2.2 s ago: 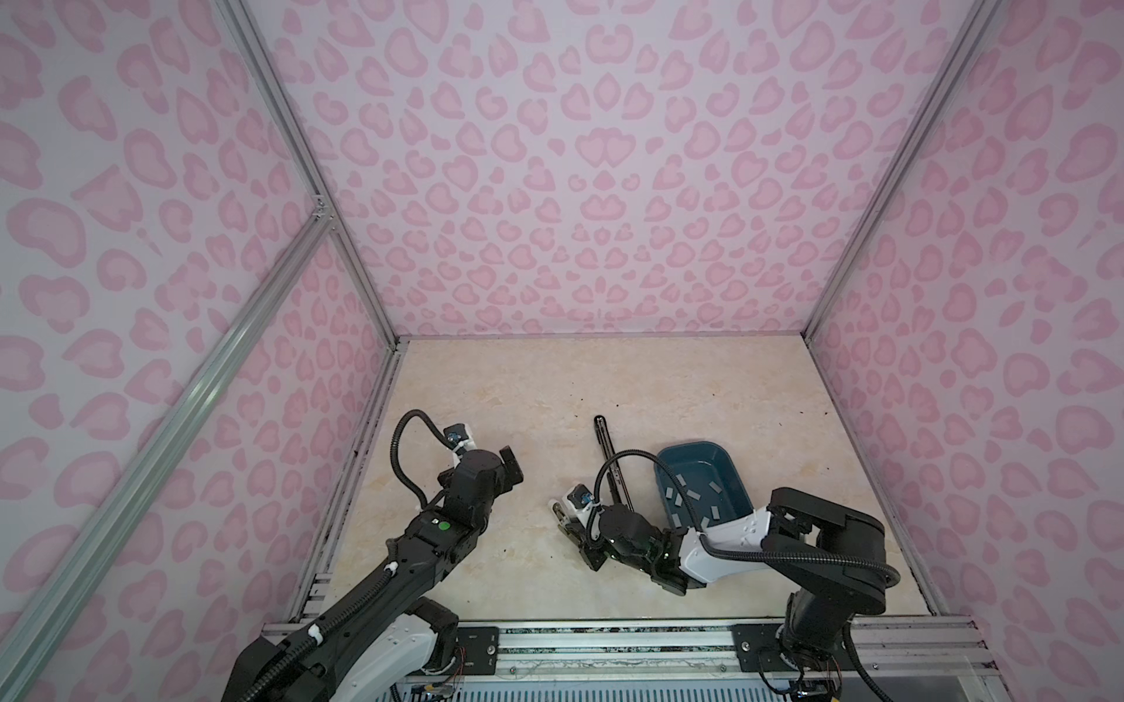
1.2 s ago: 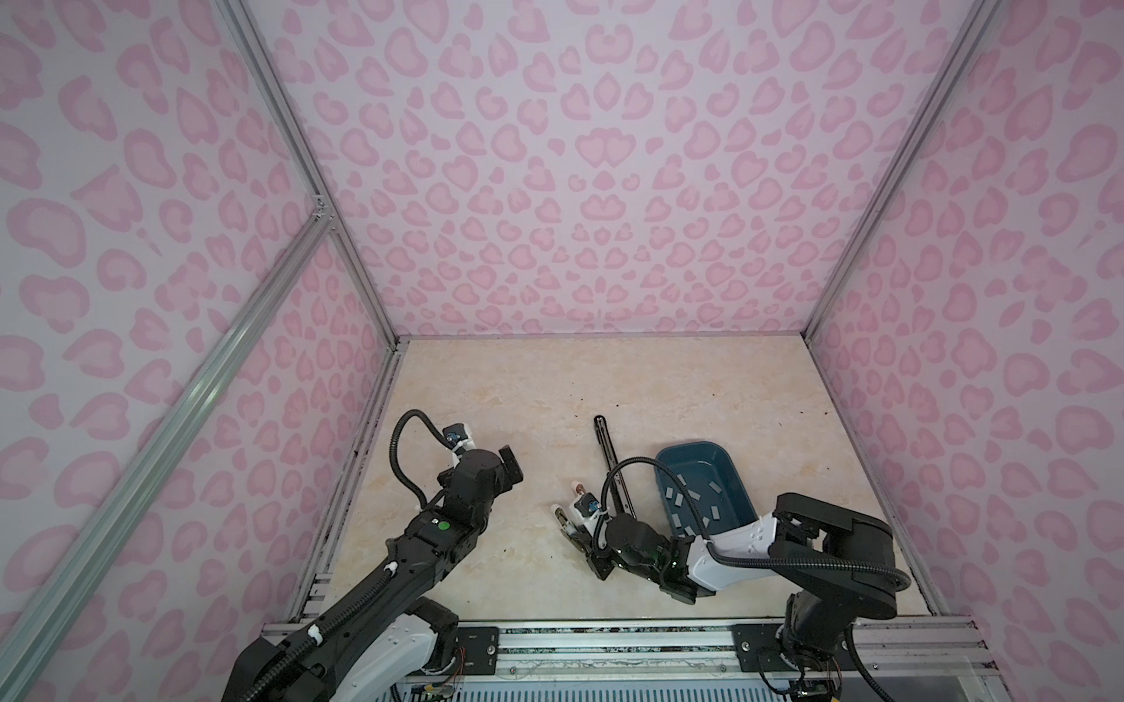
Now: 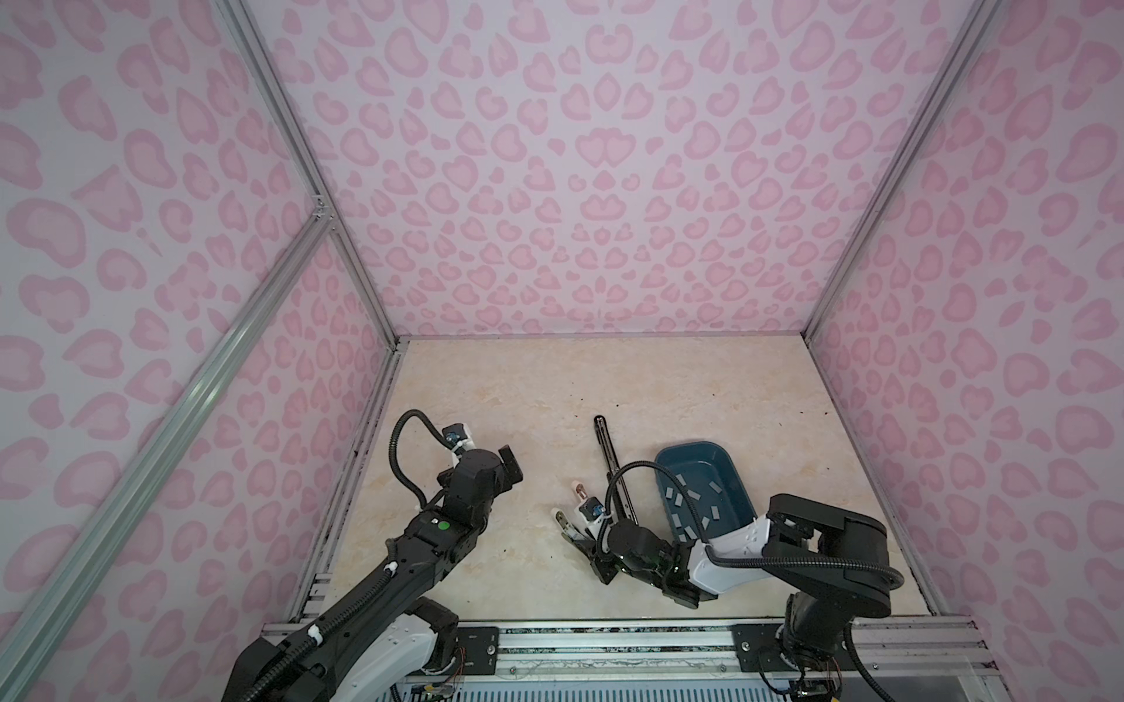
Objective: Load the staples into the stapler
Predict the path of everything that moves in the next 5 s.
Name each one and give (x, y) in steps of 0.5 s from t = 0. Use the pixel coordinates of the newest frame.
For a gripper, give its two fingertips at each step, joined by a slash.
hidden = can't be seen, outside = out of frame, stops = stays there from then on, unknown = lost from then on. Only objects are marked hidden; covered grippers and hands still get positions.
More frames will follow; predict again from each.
robot's left gripper: (464, 464)/(507, 448) (466, 462)/(509, 446) (480, 477)/(520, 463) (462, 491)/(506, 478) (447, 479)/(492, 465) (444, 440)/(489, 427) (436, 447)/(481, 431) (432, 452)/(477, 435) stops
robot's right gripper: (576, 543)/(585, 532) (576, 534)/(587, 522) (590, 528)/(595, 524) (579, 530)/(584, 526) (588, 508)/(593, 504) (699, 442)/(708, 442) (693, 469)/(705, 469) (684, 487)/(699, 486) (684, 493)/(697, 493) stops

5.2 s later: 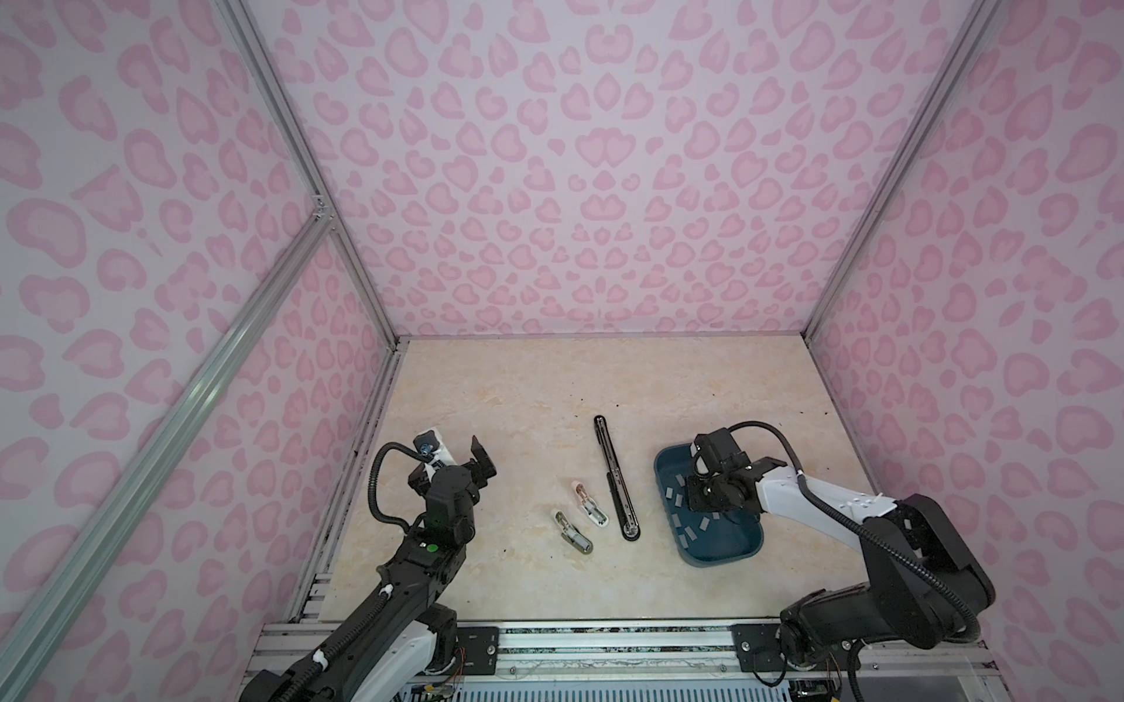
robot's left gripper: (429, 456)/(474, 438) (429, 457)/(473, 439) (428, 457)/(473, 439) (428, 458)/(473, 439) (428, 458)/(473, 440) (448, 458)/(492, 446) (464, 485)/(502, 473) (471, 496)/(509, 484) (475, 497)/(513, 487) stops
robot's right gripper: (685, 499)/(698, 499) (685, 498)/(698, 497) (683, 495)/(694, 494) (684, 492)/(693, 491) (686, 491)/(690, 491) (691, 481)/(695, 480) (662, 472)/(666, 471) (606, 491)/(609, 488) (599, 492)/(601, 489) (593, 496)/(595, 493) (593, 507)/(595, 505)

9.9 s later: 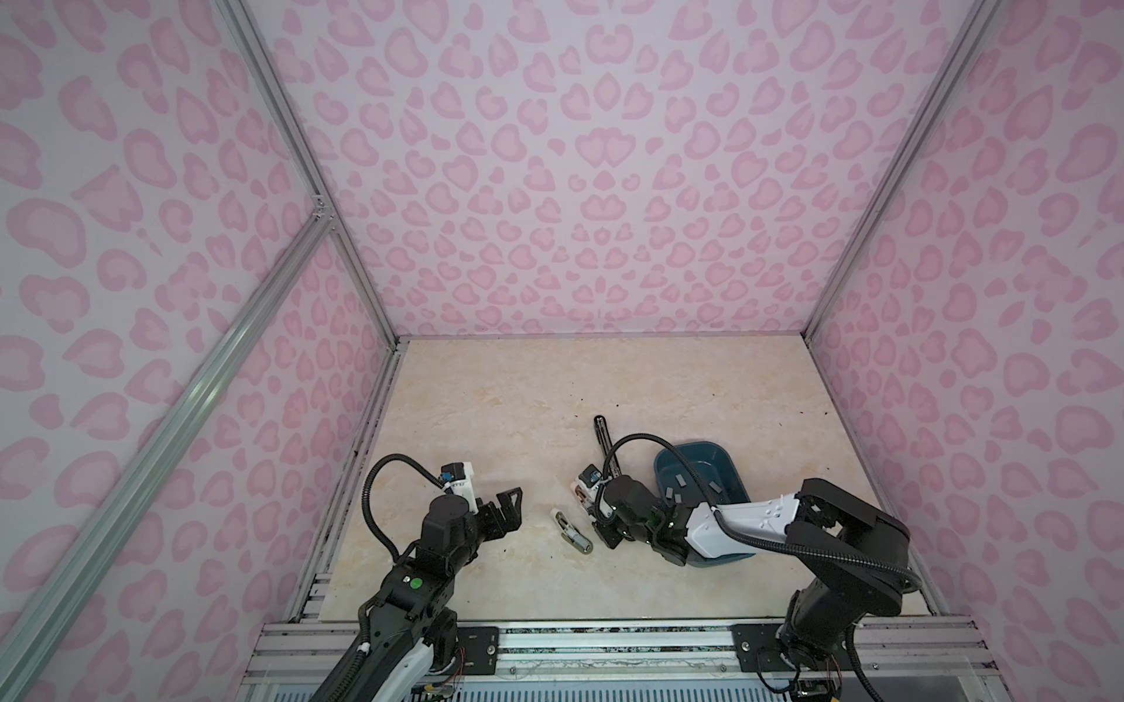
robot's left gripper: (482, 500)/(520, 491) (482, 500)/(520, 491) (482, 500)/(520, 491) (482, 500)/(520, 491) (483, 501)/(521, 491) (475, 480)/(513, 467) (467, 474)/(510, 464) (464, 471)/(507, 462) (477, 451)/(520, 444) stops
robot's right gripper: (590, 511)/(592, 509) (591, 515)/(593, 513) (593, 526)/(600, 519) (594, 522)/(605, 511) (618, 483)/(647, 473) (661, 469)/(706, 466) (687, 464)/(723, 469) (696, 480)/(726, 486) (690, 481)/(719, 485) (678, 472)/(698, 473) (677, 479)/(693, 479)

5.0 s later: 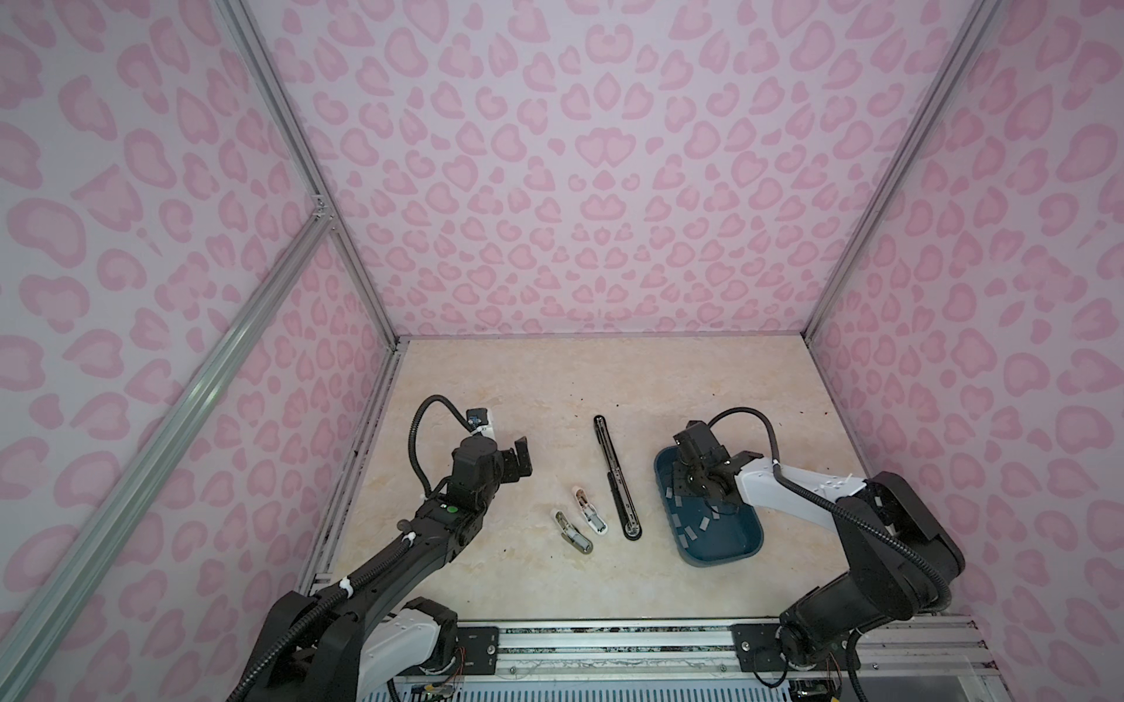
robot's right gripper: (677, 479)/(693, 479) (673, 478)/(688, 478) (676, 475)/(683, 475) (676, 477)/(683, 477) (677, 476)/(681, 476) (679, 472)/(682, 471) (657, 471)/(660, 470) (635, 480)/(637, 479) (625, 493)/(628, 492) stops

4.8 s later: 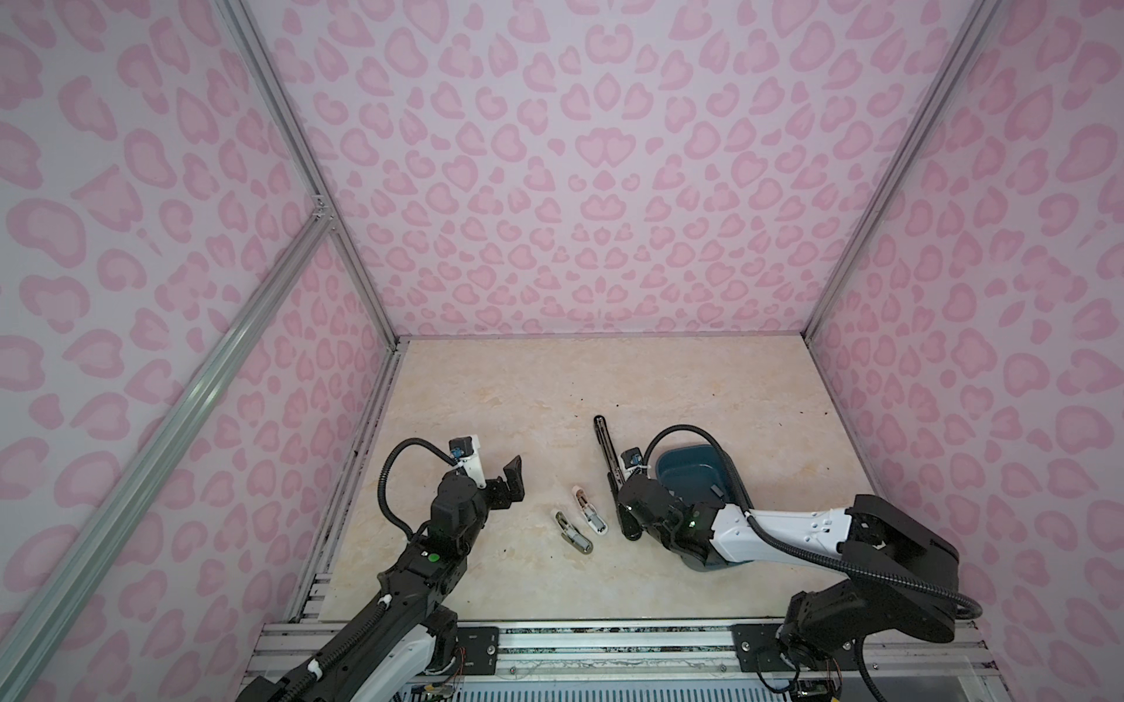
robot's left gripper: (476, 462)/(518, 458) (476, 462)/(518, 458) (476, 462)/(518, 458) (476, 462)/(518, 458) (476, 461)/(518, 458) (476, 461)/(518, 458) (476, 461)/(518, 458) (476, 460)/(519, 457) (489, 467)/(529, 467) (495, 481)/(531, 481) (497, 486)/(531, 485)
robot's right gripper: (622, 496)/(625, 495) (623, 495)/(626, 494) (622, 496)/(625, 495) (625, 498)/(628, 497) (624, 500)/(627, 499) (624, 506)/(626, 505) (623, 512)/(635, 508) (611, 519)/(634, 510) (585, 559)/(610, 537) (592, 574)/(614, 551) (587, 566)/(607, 547)

